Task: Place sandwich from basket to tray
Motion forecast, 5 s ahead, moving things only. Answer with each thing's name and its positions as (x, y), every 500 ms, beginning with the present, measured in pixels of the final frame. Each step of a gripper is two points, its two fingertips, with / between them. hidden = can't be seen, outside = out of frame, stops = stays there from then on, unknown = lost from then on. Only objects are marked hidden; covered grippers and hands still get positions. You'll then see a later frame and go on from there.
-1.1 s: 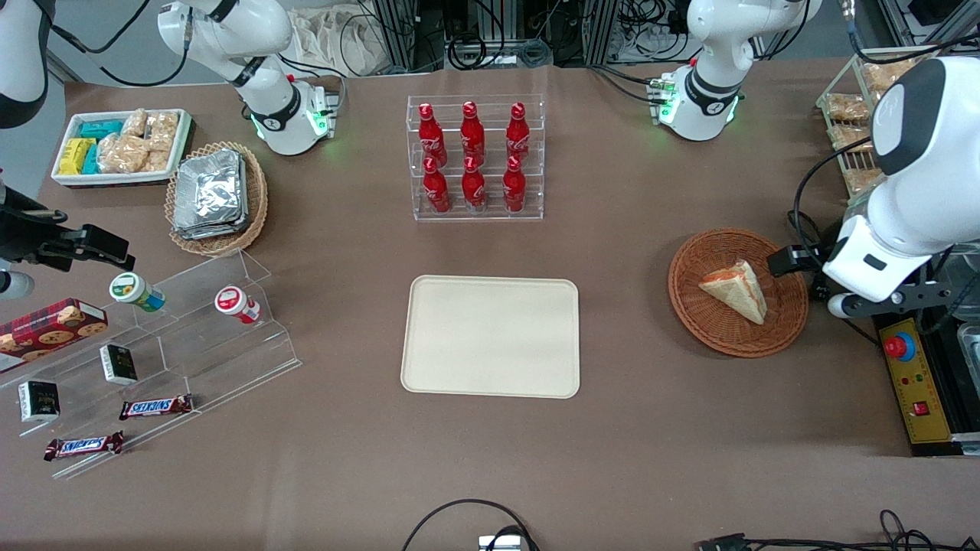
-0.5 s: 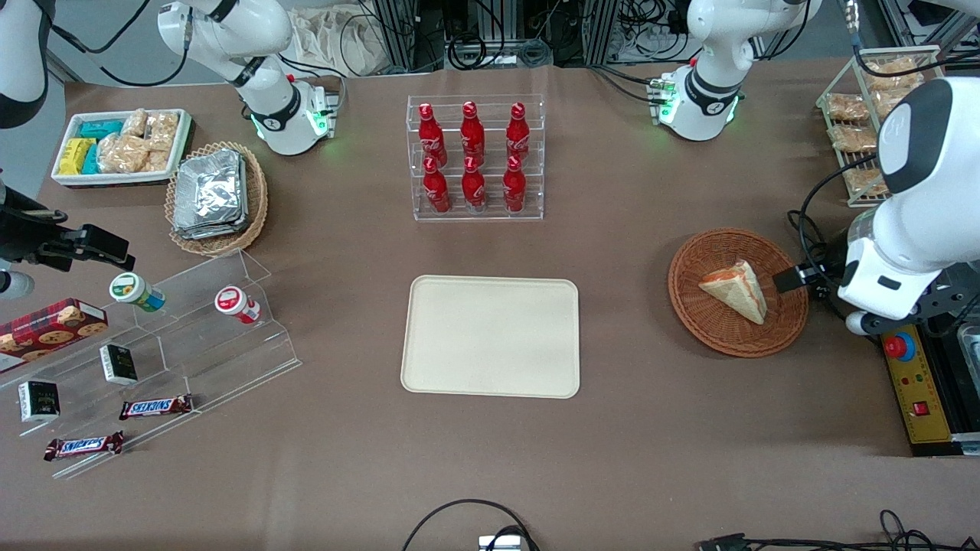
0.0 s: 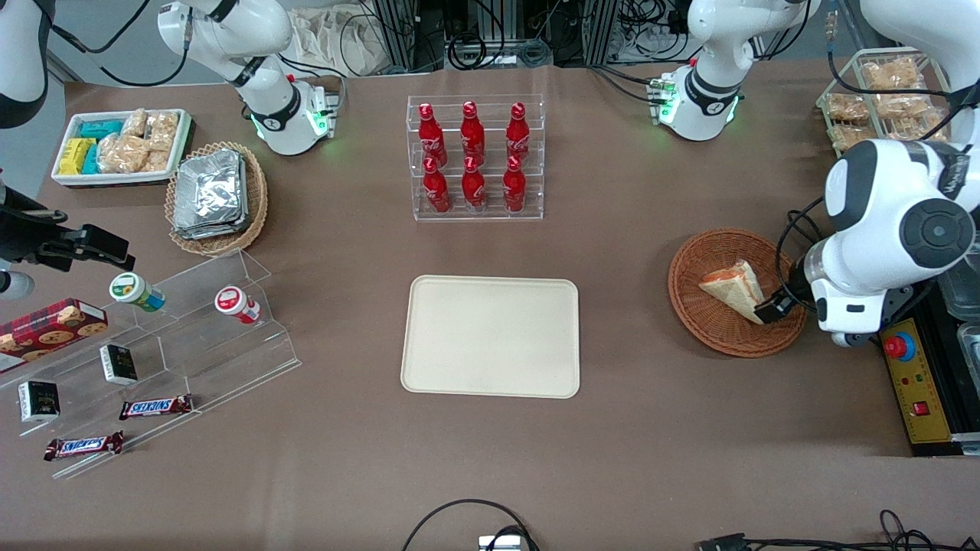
triangular sandwich: (737, 291) (737, 291) (737, 291) (737, 291) (741, 294) (752, 296) (740, 295) (645, 303) (553, 323) (542, 321) (542, 321)
gripper: (762, 309)/(796, 275) (753, 297)/(779, 265) (740, 296)/(762, 265) (729, 288)/(751, 258) (731, 283)/(743, 266) (753, 286)/(762, 278) (748, 272)/(757, 269) (637, 273)/(646, 272) (547, 298)/(555, 297) (539, 298)/(547, 297) (538, 304)/(572, 303)

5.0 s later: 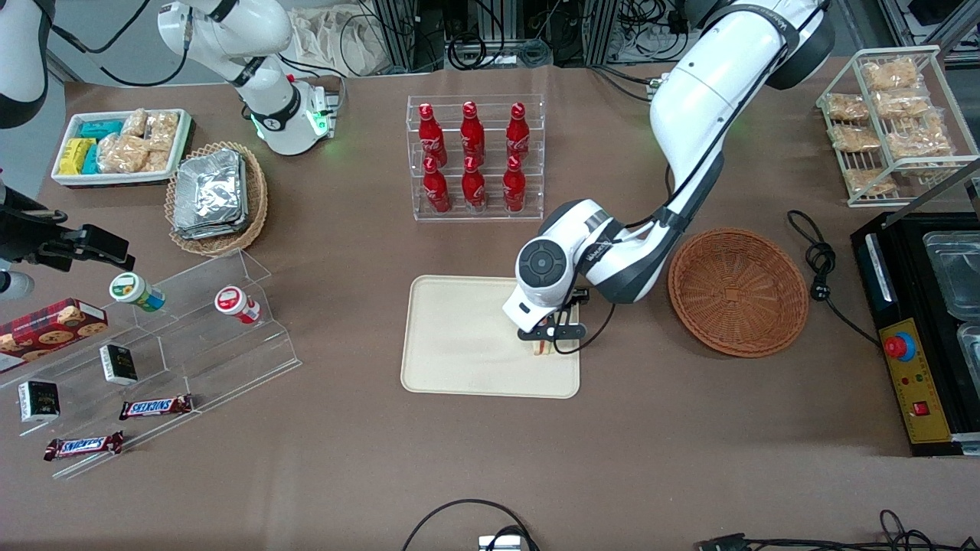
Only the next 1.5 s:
gripper: (539, 304)/(571, 302) (543, 293)/(589, 289) (593, 258)/(643, 256) (671, 252)/(726, 253)

